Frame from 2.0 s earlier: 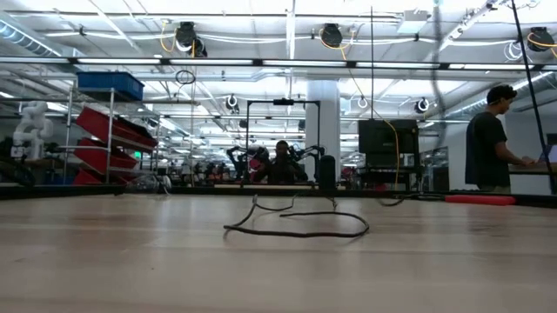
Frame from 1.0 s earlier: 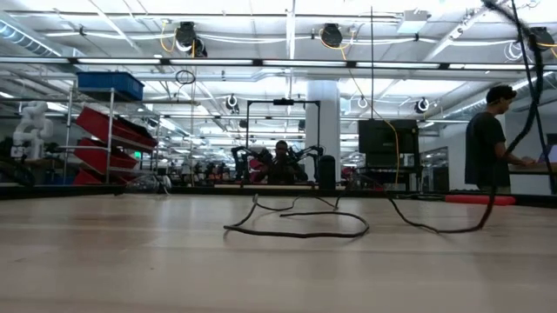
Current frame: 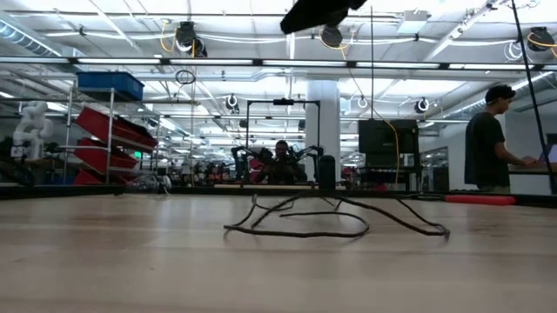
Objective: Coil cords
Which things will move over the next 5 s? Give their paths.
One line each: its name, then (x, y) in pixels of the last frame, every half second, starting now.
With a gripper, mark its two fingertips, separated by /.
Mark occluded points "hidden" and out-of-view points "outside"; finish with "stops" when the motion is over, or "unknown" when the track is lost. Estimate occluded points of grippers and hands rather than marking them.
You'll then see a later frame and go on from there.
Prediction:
black cord: (335, 214) (286, 202) (276, 199) (276, 199) (275, 198) (275, 198) (285, 199) (300, 200) (312, 200) stops
robot's right gripper: (284, 29)/(283, 31) outside outside outside outside outside outside outside outside outside outside

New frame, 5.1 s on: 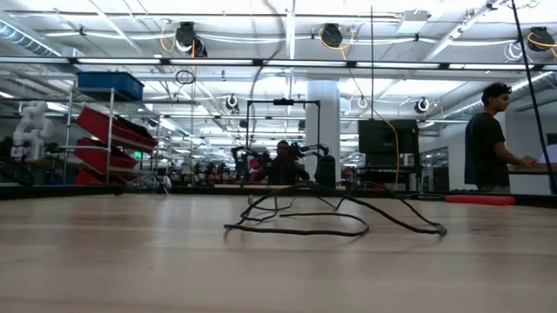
black cord: (312, 200) (301, 200) (310, 200) (320, 201) (325, 200) (330, 201) (332, 203) (281, 203) (271, 203) stops
robot's right gripper: outside outside outside outside outside outside (309, 22)/(308, 23) outside outside outside outside

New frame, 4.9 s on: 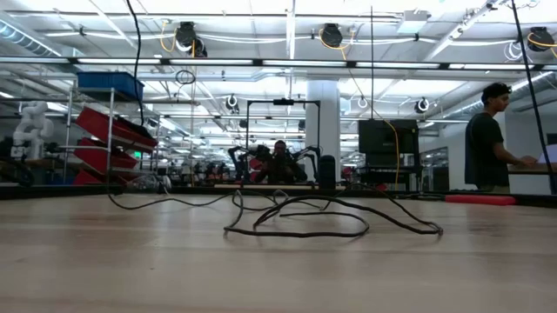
black cord: (270, 203) (270, 203) (272, 203) (274, 202) (276, 202) (276, 202) (275, 202) (280, 198) (291, 197) stops

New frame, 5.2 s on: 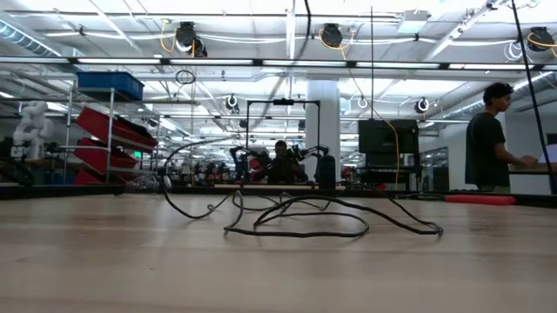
black cord: (289, 200) (280, 203) (277, 202) (282, 197) (289, 197) (292, 197) (292, 198) (298, 200) (293, 201) (280, 203) (277, 202)
robot's right gripper: outside outside outside outside outside outside outside outside (281, 17)/(281, 18) outside (263, 53)/(263, 60)

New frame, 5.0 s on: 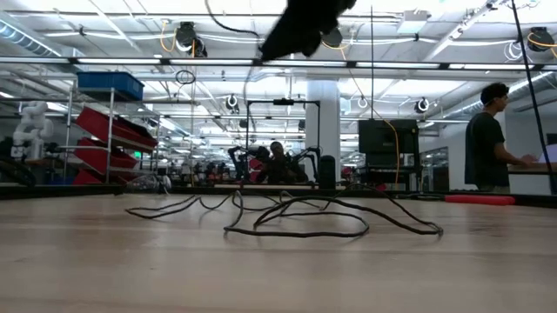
robot's right gripper: (263, 53)/(263, 60) (269, 63)/(269, 69) outside outside outside outside outside outside outside outside outside

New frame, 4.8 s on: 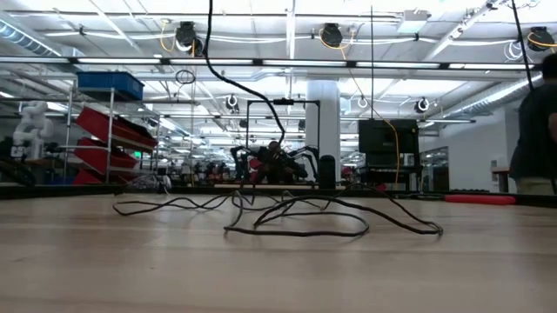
black cord: (275, 198) (282, 198) (284, 200) (288, 200) (285, 199) (282, 198) (282, 198) (282, 198) (284, 198) (280, 200) (272, 202)

